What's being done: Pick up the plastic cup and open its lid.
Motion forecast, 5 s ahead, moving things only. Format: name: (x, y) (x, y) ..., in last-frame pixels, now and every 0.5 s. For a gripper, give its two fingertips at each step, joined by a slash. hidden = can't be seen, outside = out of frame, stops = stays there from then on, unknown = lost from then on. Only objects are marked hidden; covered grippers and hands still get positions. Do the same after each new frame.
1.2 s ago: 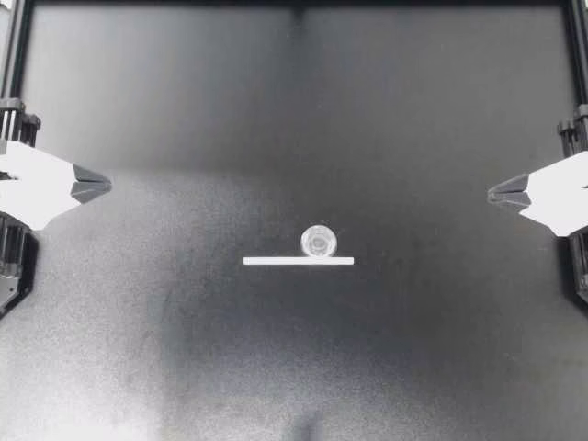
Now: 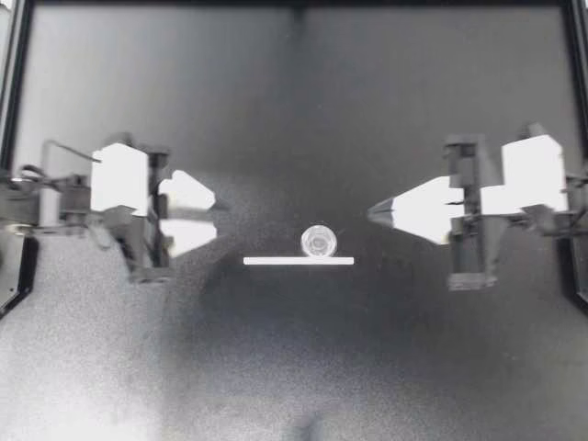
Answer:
clear plastic cup with lid: (319, 242) (319, 242) (319, 242) (319, 242) (316, 242) (314, 242) (312, 241) (304, 222) (297, 206) (292, 198) (292, 199)
robot's left gripper: (219, 211)/(219, 238) (258, 215)/(259, 259) (286, 227)/(285, 270) (296, 230)/(295, 273) (304, 227)/(304, 270) (311, 227)/(310, 269) (311, 237)/(311, 260) (301, 225)/(302, 250) (291, 204)/(290, 231) (289, 204)/(287, 230) (289, 207)/(286, 233)
robot's right gripper: (383, 216)/(383, 216) (336, 236)/(336, 236) (332, 244)/(332, 244) (335, 243)/(335, 243) (341, 240)/(341, 240) (332, 241)/(332, 241) (332, 241)/(332, 241) (353, 230)/(353, 229) (351, 243)/(349, 199) (334, 224)/(335, 190) (320, 222)/(321, 187)

